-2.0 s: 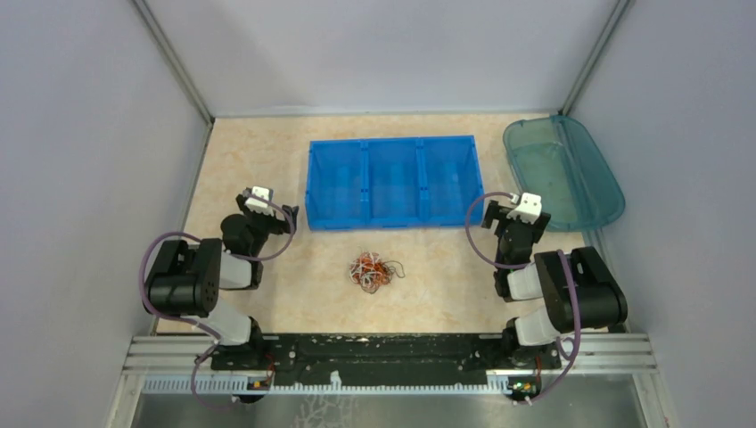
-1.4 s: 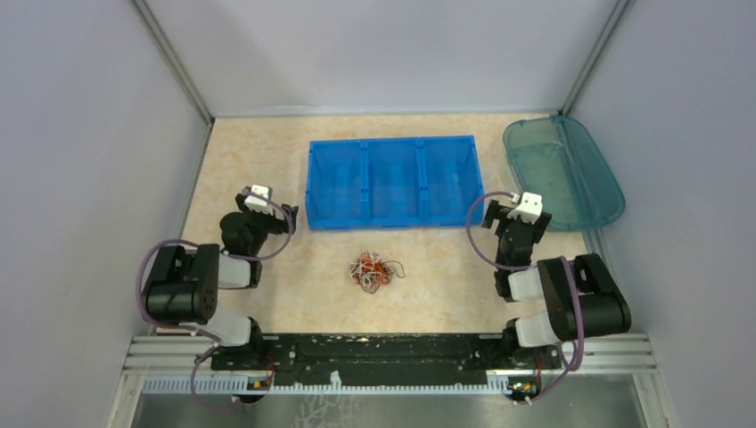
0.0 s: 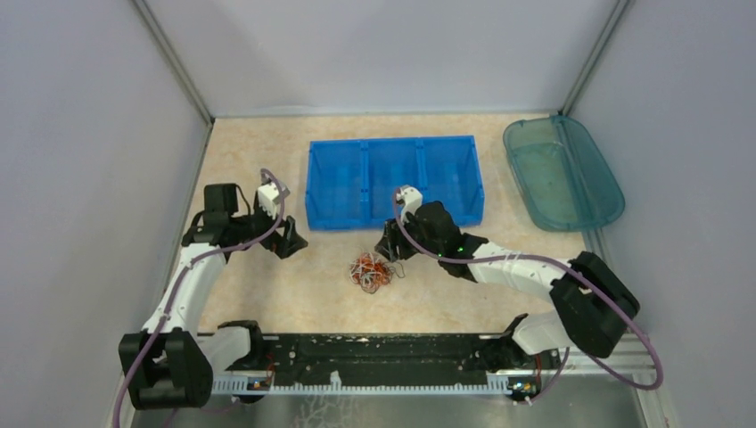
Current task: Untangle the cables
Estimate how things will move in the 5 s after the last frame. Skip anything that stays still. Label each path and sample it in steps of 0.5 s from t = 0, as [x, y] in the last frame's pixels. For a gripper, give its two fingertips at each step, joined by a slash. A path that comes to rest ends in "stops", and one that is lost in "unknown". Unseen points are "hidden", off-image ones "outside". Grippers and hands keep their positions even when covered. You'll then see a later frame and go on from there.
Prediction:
tangled cable bundle: [373, 272] [373, 272] [373, 272] [370, 275] [366, 277] [362, 278] [356, 278] [349, 278] [345, 275] stops
white cable: [372, 272] [372, 272] [372, 272] [369, 272] [366, 273] [362, 271] [356, 268] [346, 263] [337, 256] [334, 249] [333, 245]
orange cable: [371, 271] [371, 271] [370, 271] [368, 273] [366, 275] [361, 276] [353, 277] [348, 274] stops
robot's left gripper: [287, 224]/[307, 242] [288, 224]/[307, 245] [287, 218]/[306, 239] [294, 216]/[310, 240] [315, 230]/[323, 259] [334, 246]/[338, 275] [339, 244]/[344, 269] [345, 249]/[346, 253] [347, 250]/[347, 250] [346, 242]/[346, 242] [345, 237]/[345, 237]
robot's right gripper: [375, 247]/[387, 240] [365, 249]/[373, 243] [368, 251]/[370, 249] [355, 243]/[356, 243] [336, 250]/[336, 249] [327, 236]/[327, 236] [323, 224]/[324, 224] [321, 220]/[322, 220] [345, 232]/[353, 212] [356, 263]/[369, 242] [332, 251]/[349, 233]

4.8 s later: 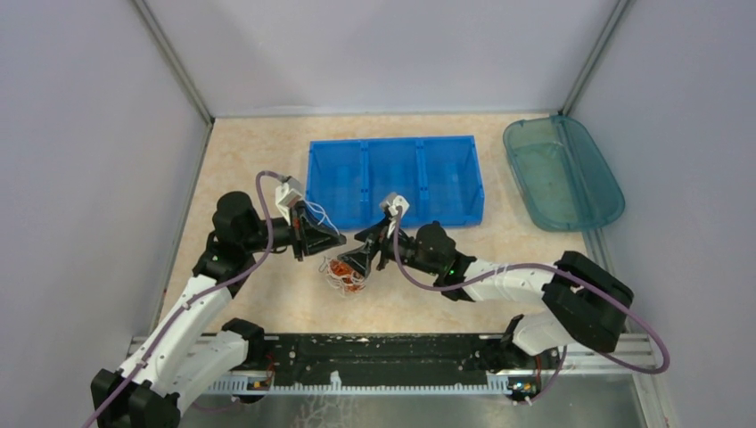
white cable: [333, 248] [333, 237] [332, 220] [325, 200] [307, 176] [281, 144] [273, 129] [250, 114] [212, 106] [148, 106] [170, 99]
orange cable: [343, 272] [346, 268] [348, 266] [350, 266] [353, 267] [356, 265] [358, 268] stops
robot's left gripper: [346, 239]/[346, 239] [344, 230]/[344, 230] [344, 210]/[344, 210] [336, 196]/[336, 196] [316, 163]/[316, 163] [290, 123]/[290, 123] [279, 98]/[279, 98] [246, 65]/[246, 65] outside outside outside
robot's right gripper: [338, 256]/[354, 236] [321, 246]/[341, 230] [325, 253]/[345, 239] [344, 268]/[362, 256] [348, 265]/[366, 253] [352, 268]/[372, 254] [318, 260]/[332, 236] [319, 279]/[330, 261] [331, 284]/[344, 270] [335, 284]/[349, 271] [336, 269]/[355, 251]

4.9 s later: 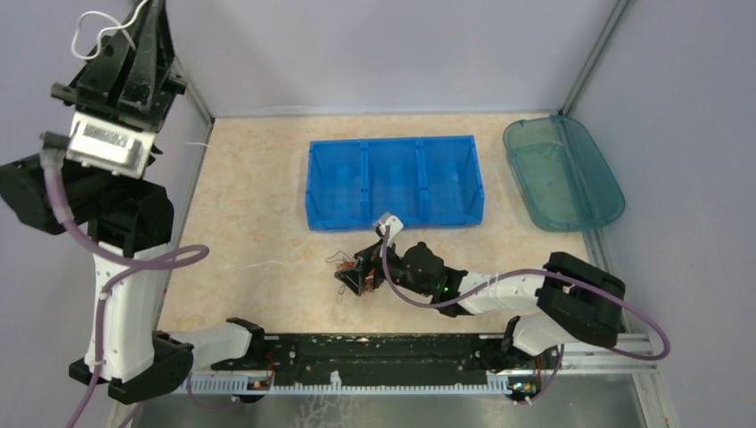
white cable: [159, 100] [243, 88] [281, 86] [286, 87] [294, 89] [307, 96] [319, 104] [326, 150] [330, 184] [331, 185] [331, 195]
robot's left gripper: outside [267, 7]/[267, 7] [294, 11]/[294, 11] [291, 0]/[291, 0] outside [318, 30]/[318, 30] [330, 28]/[330, 28] [344, 111]/[344, 111] [343, 126]/[343, 126] [343, 130]/[343, 130] [333, 169]/[333, 169]
robot's right gripper: [335, 273]/[353, 255] [353, 248]/[375, 232] [361, 247]/[385, 232] [363, 246]/[387, 231] [363, 246]/[387, 232] [366, 248]/[390, 234] [368, 248]/[393, 235] [370, 249]/[394, 235] stops

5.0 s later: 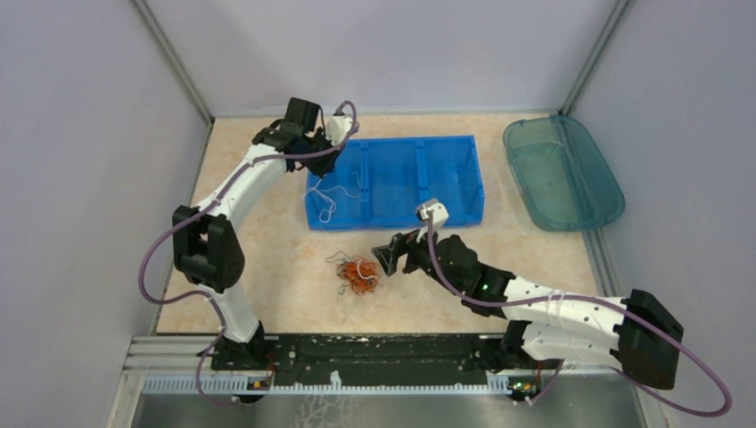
robot's left gripper: [332, 170]/[332, 170] [331, 179]/[331, 179] [344, 113]/[344, 113] [343, 177]/[343, 177] [343, 148]/[352, 156] [333, 143]/[350, 160] [322, 154]/[341, 177] [318, 176]/[335, 201] [318, 195]/[330, 224] [319, 201]/[330, 231] [321, 205]/[330, 235]
robot's right gripper: [374, 247]/[399, 235] [375, 245]/[400, 234] [376, 243]/[401, 233] [376, 243]/[401, 232] [376, 243]/[401, 232] [375, 244]/[400, 234] [368, 253]/[392, 241] [357, 267]/[377, 256] [352, 270]/[366, 263] [354, 265]/[359, 262] [354, 259]/[358, 257]

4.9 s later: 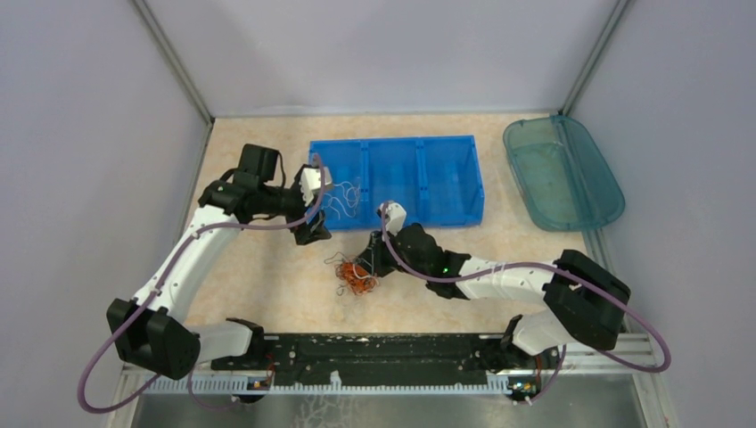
robot's left gripper: [321, 204]/[330, 235] [321, 206]/[330, 237] [320, 210]/[328, 242] [319, 216]/[325, 248] [321, 224]/[325, 256] [328, 233]/[330, 264] [329, 240]/[331, 271] stops

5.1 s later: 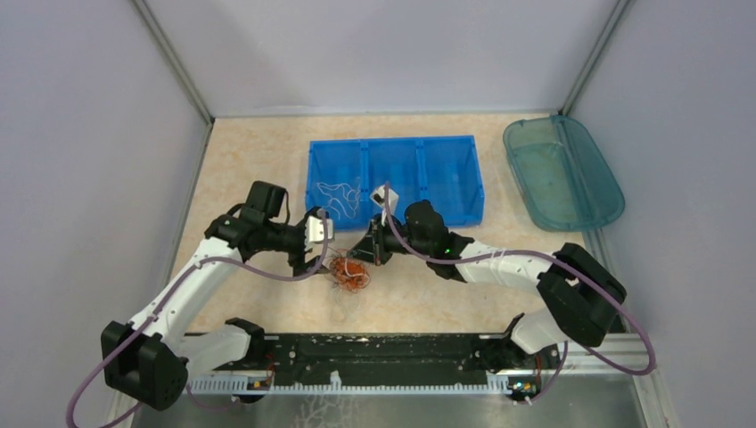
tangled cable bundle: [348, 272] [348, 278] [345, 276] [344, 274] [346, 273] [345, 268] [344, 264] [344, 260] [355, 274] [365, 291] [361, 290]
orange cable: [348, 271] [348, 275] [345, 273] [343, 272] [345, 269] [344, 263] [343, 256] [344, 247] [349, 238] [349, 222] [340, 198]
robot's left gripper: [330, 239]/[330, 271] [339, 245]/[339, 261] [341, 252]/[341, 252] [341, 250]/[341, 250] [339, 238]/[339, 256] [339, 246]/[339, 247] [340, 240]/[340, 240] [343, 230]/[343, 230] [342, 210]/[342, 210] [336, 197]/[336, 197] [334, 177]/[334, 177]
robot's right gripper: [347, 253]/[348, 253] [342, 255]/[343, 254] [340, 254]/[340, 254] [340, 253]/[340, 253] [341, 252]/[341, 252] [341, 252]/[342, 251] [345, 250]/[356, 235] [337, 251]/[347, 237] [351, 268]/[363, 256] [359, 265]/[371, 253] [343, 253]/[356, 240]

